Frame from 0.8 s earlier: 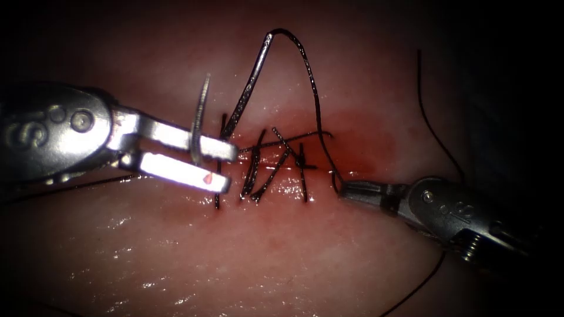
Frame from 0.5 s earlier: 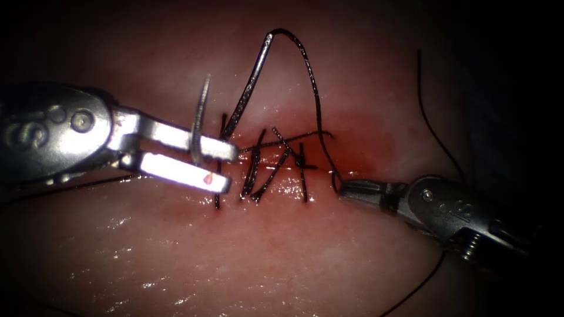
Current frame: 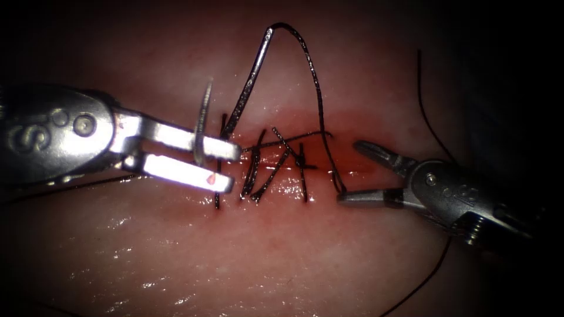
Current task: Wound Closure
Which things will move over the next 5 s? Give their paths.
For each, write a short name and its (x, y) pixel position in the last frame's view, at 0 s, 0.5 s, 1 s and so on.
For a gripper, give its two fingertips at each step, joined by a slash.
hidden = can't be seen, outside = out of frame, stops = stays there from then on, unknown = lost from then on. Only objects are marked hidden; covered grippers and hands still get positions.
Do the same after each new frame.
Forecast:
curved suture needle: (231, 107) (252, 118) (275, 132) (301, 151) (317, 151) (332, 156) (346, 164) (357, 167) (362, 167) (363, 162) (375, 154)
black suture thread: (306, 116) (317, 121) (330, 128) (345, 139) (351, 136) (356, 135) (361, 136) (365, 137) (366, 137) (365, 135) (368, 129)
left gripper: (239, 151)/(232, 185) (259, 169)/(253, 199) (281, 190)/(275, 216) (305, 215)/(299, 237) (321, 213)/(316, 234) (336, 216)/(331, 236) (351, 223)/(344, 244) (364, 228)/(357, 249) (370, 231)/(364, 252) (364, 219)/(361, 254) (347, 165)/(355, 262)
right gripper: (355, 145)/(338, 198) (383, 141)/(366, 198) (407, 137)/(390, 196) (410, 135)/(395, 189) (395, 148)/(385, 188) (383, 149)/(377, 174) (371, 139)/(366, 155) (354, 139)/(346, 156) (338, 142)/(332, 153) (337, 138)/(335, 143) (352, 126)/(350, 131)

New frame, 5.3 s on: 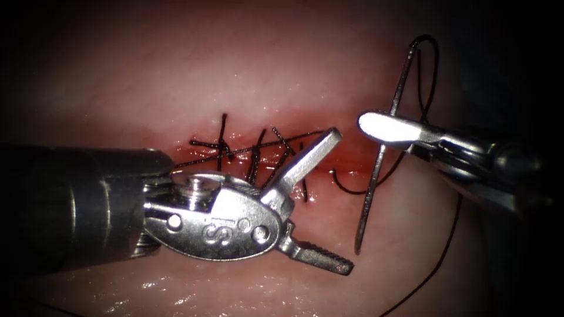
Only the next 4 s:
curved suture needle: (382, 150) (400, 162) (408, 173) (407, 187) (405, 194) (405, 195) (406, 195) (404, 203) (402, 211)
black suture thread: (370, 126) (372, 129) (375, 136) (375, 142) (373, 146) (373, 147) (373, 147) (372, 144) (370, 141)
left gripper: (337, 133)/(352, 268) (328, 157)/(333, 258) (340, 198)/(340, 210) (331, 214)/(330, 225) (351, 184)/(350, 195) (347, 173)/(346, 182) (342, 185)/(341, 194) (341, 173)/(340, 181) (340, 162)/(339, 168)
right gripper: (360, 119)/(359, 123) (382, 106)/(381, 119) (389, 112)/(389, 127) (386, 120)/(386, 140) (382, 128)/(382, 151) (383, 128)/(382, 151) (383, 129)/(383, 151) (382, 134)/(382, 156) (381, 139)/(381, 160)

